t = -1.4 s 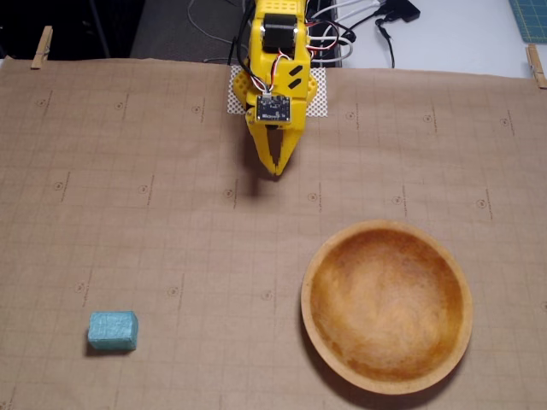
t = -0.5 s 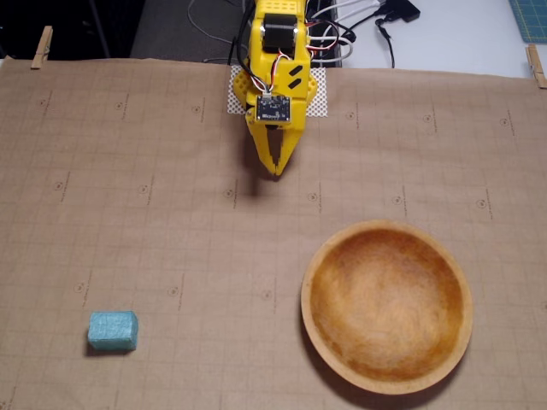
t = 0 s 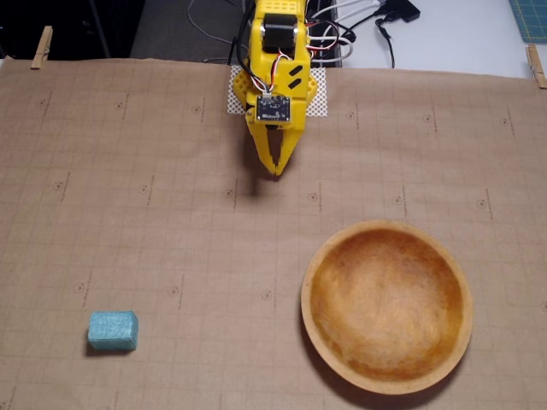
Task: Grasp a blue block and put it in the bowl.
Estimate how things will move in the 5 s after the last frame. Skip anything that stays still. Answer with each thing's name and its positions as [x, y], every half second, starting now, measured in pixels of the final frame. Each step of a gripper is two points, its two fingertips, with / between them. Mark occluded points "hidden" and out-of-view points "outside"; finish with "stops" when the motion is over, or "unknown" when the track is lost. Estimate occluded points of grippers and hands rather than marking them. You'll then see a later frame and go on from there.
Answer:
gripper: [276, 175]/[276, 175] [276, 175]/[276, 175] [279, 152]/[279, 152] [287, 165]/[287, 165] [205, 200]/[204, 200] [178, 219]/[119, 192] [193, 239]/[101, 209] [191, 284]/[105, 254] [177, 309]/[96, 276] [145, 331]/[68, 292] [135, 349]/[57, 309]

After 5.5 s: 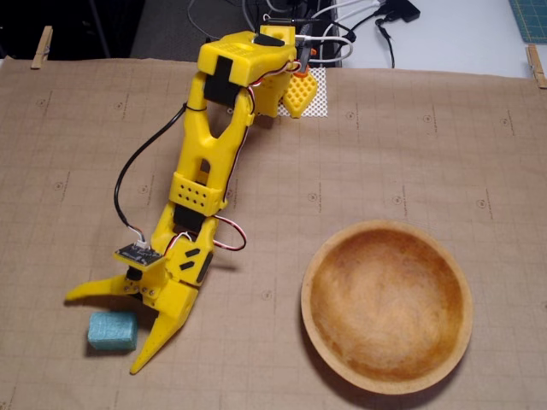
blue block: [113, 331] [118, 341] [121, 345] [168, 334] [243, 291] [319, 229] [382, 202] [400, 234] [393, 278] [390, 310] [385, 314]
gripper: [134, 360]/[60, 323] [127, 374]/[90, 356] [127, 375]/[104, 364] [168, 368]/[142, 359] [269, 329]/[238, 327] [323, 243]/[291, 246] [414, 215]/[388, 225] [415, 252]/[391, 262] [402, 297]/[377, 305] [399, 325]/[374, 332] [400, 328]/[361, 339]

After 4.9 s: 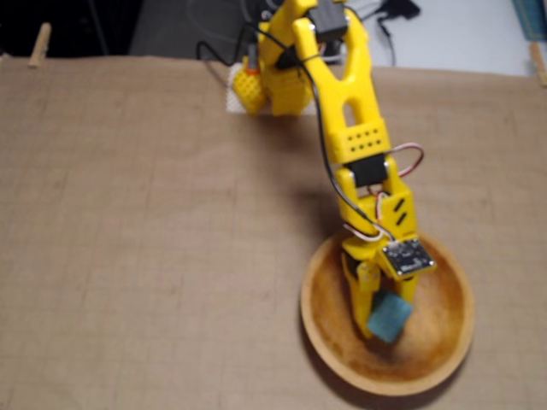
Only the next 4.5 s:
blue block: [389, 317] [368, 302] stops
gripper: [400, 329]/[372, 337] [399, 317]/[314, 340] [405, 287]/[313, 314] [396, 213]/[299, 244] [333, 148]/[234, 162] [301, 147]/[241, 149] [285, 166]/[285, 166] [282, 183]/[282, 183] [281, 175]/[281, 175] unknown

